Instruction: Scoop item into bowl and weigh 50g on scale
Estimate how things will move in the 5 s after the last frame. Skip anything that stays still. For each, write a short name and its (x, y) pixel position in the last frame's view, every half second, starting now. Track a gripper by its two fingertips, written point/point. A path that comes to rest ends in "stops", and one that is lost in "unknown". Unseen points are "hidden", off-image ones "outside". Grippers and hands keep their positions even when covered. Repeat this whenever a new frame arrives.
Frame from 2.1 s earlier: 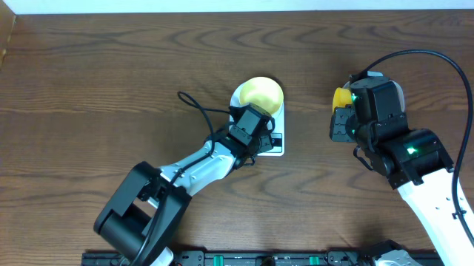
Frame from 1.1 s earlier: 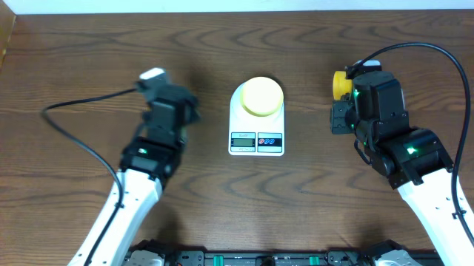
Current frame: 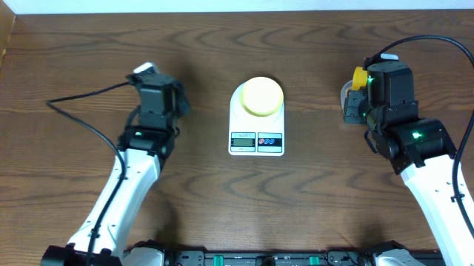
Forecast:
yellow measuring scoop: (361, 83) (353, 92) (347, 104) stops
robot's left gripper: (170, 93)/(171, 93) (217, 109)/(218, 108) (256, 138)/(257, 138) (262, 146)/(263, 145) (260, 140)/(261, 140) (261, 140)/(261, 140) (261, 140)/(262, 140) (261, 141)/(262, 140) (264, 139)/(264, 138) (261, 141)/(262, 140) (260, 140)/(261, 140)
robot's right gripper: (361, 93)/(361, 93) (356, 99)/(356, 99) (349, 112)/(349, 112) stops

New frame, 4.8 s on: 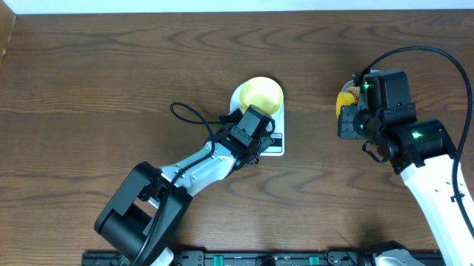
yellow measuring scoop: (346, 106) (346, 106) (347, 106) (348, 106) (350, 110) (344, 89) (342, 68) (339, 59) (342, 91) (358, 97) (374, 100)
robot's left gripper: (260, 140)/(261, 140) (260, 140)/(261, 139) (263, 138)/(264, 138) (221, 117)/(222, 117) (136, 103)/(137, 102) (96, 87)/(136, 73) (105, 84)/(149, 82) (158, 109)/(183, 140) (163, 102)/(186, 133) (184, 110)/(202, 143) (184, 112)/(202, 145)
robot's right gripper: (349, 114)/(349, 114) (349, 114)/(349, 114) (349, 114)/(349, 114) (351, 113)/(351, 113) (351, 117)/(351, 117) (345, 96)/(345, 96) (349, 68)/(349, 68) (341, 72)/(341, 72) (347, 101)/(347, 101) (370, 110)/(370, 110) (378, 110)/(378, 110)

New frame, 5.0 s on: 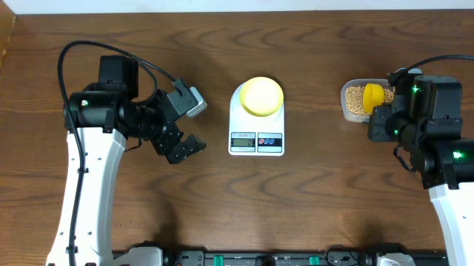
yellow measuring scoop: (374, 100) (381, 103) (379, 103) (390, 103) (393, 102) (387, 100) (382, 99) (378, 98) (380, 101) stops
robot's right gripper: (378, 110)/(378, 110) (385, 112)/(385, 112) (383, 113)/(383, 113) (394, 113)/(394, 113) (397, 111)/(397, 111) (389, 106)/(389, 106) (386, 103)/(386, 103) (378, 106)/(378, 106) (382, 110)/(382, 110) (376, 113)/(376, 113) (374, 114)/(374, 114)

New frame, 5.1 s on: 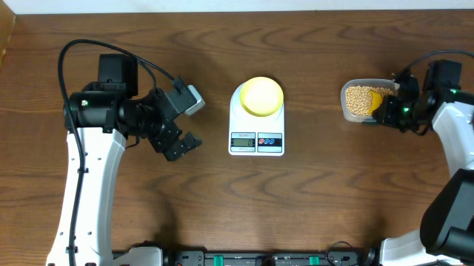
yellow measuring scoop: (377, 103) (378, 103) (377, 103) (386, 99) (397, 99) (396, 92) (370, 81) (344, 71) (309, 70) (290, 73) (282, 77)
robot's right gripper: (375, 114)/(375, 114) (381, 115)/(381, 115) (374, 117)/(374, 117) (389, 113)/(389, 113) (405, 117)/(405, 117) (408, 111)/(408, 111) (393, 103)/(393, 103) (354, 91)/(354, 91) (319, 86)/(319, 86) (298, 92)/(298, 92) (287, 97)/(287, 97)

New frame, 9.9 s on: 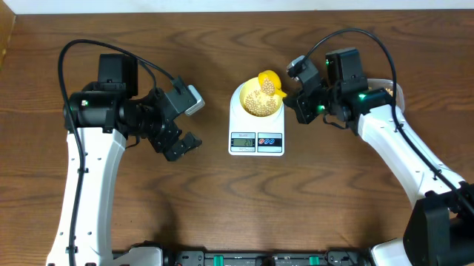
yellow measuring scoop: (271, 84) (269, 81) (269, 80) (268, 82) (269, 82) (271, 82) (273, 82) (274, 82) (277, 81) (333, 60) (381, 85)
robot's right gripper: (285, 99)/(285, 99) (283, 96)/(283, 96) (285, 94)/(285, 94) (284, 96)/(284, 96) (284, 96)/(284, 96) (286, 97)/(286, 97) (287, 97)/(287, 97) (286, 98)/(286, 98) (289, 97)/(289, 97) (340, 75)/(340, 75) (385, 105)/(385, 105)

